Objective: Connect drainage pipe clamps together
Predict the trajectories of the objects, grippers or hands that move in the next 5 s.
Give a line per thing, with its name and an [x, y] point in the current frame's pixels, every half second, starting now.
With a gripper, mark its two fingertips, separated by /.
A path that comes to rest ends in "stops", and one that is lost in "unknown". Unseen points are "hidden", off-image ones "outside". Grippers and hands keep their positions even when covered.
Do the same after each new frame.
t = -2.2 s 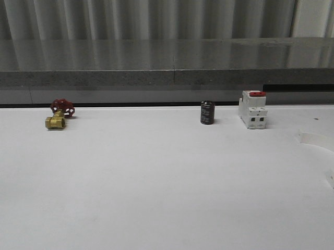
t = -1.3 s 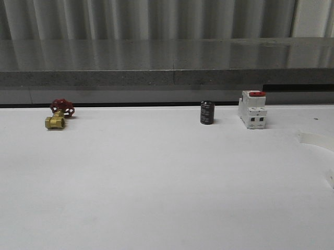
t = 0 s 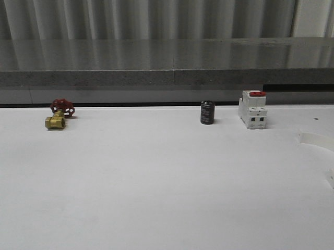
white half-ring pipe clamp: hidden hidden hidden hidden hidden hidden hidden [50, 95] [108, 136] [115, 156] [115, 162]
robot's left gripper: outside outside outside outside outside outside outside [32, 91]/[41, 90] [93, 145]/[100, 145] [97, 158]/[104, 157] [82, 162]/[118, 160]

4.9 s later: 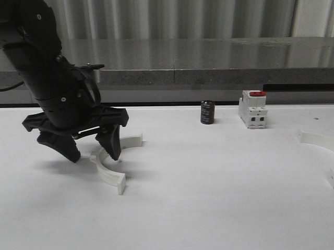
robot's left gripper: [84, 161]/[115, 160] [75, 100]/[113, 98] outside outside outside outside stops

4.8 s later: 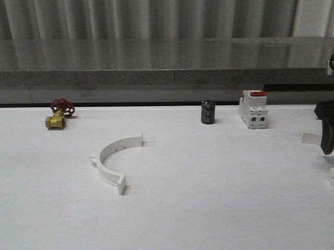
white half-ring pipe clamp: [330, 156] [330, 156] [330, 156] [326, 156] [303, 142] [231, 127] [181, 151] [158, 162] [156, 161] [154, 159] [154, 160]
robot's right gripper: outside outside outside outside outside [241, 135]/[254, 138] [191, 152]/[203, 154] [170, 162]/[182, 163] [169, 162]/[181, 164] [165, 161]/[177, 163] [155, 158]/[179, 163]

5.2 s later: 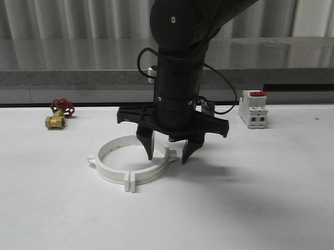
robot's right gripper: [155, 157]/[182, 162] [154, 109]/[181, 110] [257, 43]/[290, 43] outside outside outside outside outside outside outside outside

